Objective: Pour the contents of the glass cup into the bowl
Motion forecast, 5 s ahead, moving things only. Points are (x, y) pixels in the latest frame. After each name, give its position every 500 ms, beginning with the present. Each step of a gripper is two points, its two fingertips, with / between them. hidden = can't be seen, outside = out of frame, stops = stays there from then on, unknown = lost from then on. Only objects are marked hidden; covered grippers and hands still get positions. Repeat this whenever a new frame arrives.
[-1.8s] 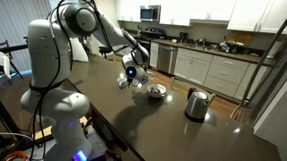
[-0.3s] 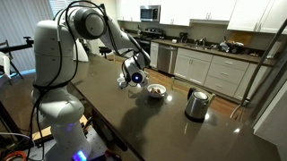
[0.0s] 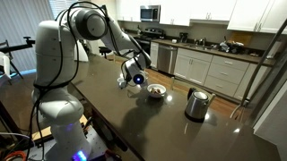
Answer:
clear glass cup: (144, 76) (143, 77) (142, 78) hidden hidden hidden (139, 82) (138, 84) (137, 84) (137, 85) hidden
gripper: (139, 77)/(142, 70) (139, 77)/(143, 70) (137, 77)/(142, 71) (135, 78)/(141, 72) (135, 78)/(140, 73) (134, 79)/(140, 73) (132, 77)/(138, 72) (132, 76)/(138, 72) (131, 76)/(138, 72) (131, 77)/(137, 73) (131, 77)/(138, 74)

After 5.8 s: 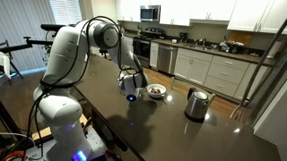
gripper: (133, 78)/(140, 76) (132, 79)/(140, 78) (132, 81)/(140, 80) (132, 82)/(141, 80) (133, 82)/(141, 80) (131, 79)/(140, 78) (131, 79)/(140, 77) (131, 78)/(139, 74) (132, 79)/(139, 72) (132, 75)/(137, 68) (132, 74)/(136, 66)

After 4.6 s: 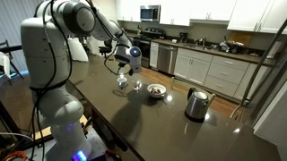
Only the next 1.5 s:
gripper: (132, 74)/(136, 67) (132, 76)/(135, 67) (134, 78)/(133, 70) (130, 75)/(129, 68)

